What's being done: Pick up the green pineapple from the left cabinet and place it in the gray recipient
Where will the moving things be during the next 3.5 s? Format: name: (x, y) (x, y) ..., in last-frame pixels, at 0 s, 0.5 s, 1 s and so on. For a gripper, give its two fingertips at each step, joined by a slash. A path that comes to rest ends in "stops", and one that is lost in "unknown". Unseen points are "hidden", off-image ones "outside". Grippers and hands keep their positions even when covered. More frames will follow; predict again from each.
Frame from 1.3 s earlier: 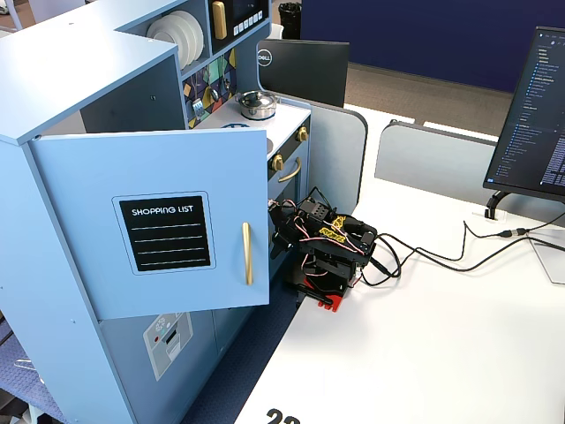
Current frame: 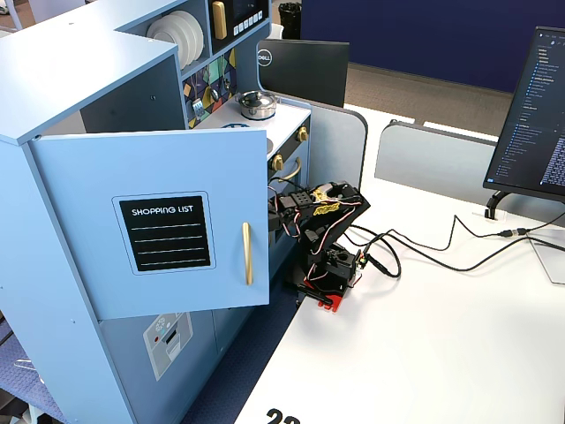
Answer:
green toy pineapple: hidden hidden hidden hidden (243, 121) (218, 122) hidden hidden
black robot gripper: (237, 246)/(231, 233) (205, 229)/(201, 214) (183, 224)/(180, 212) (211, 175)/(215, 167) (238, 129)/(247, 121) (218, 141)/(225, 132) (246, 186)/(248, 177) (275, 231)/(270, 223)

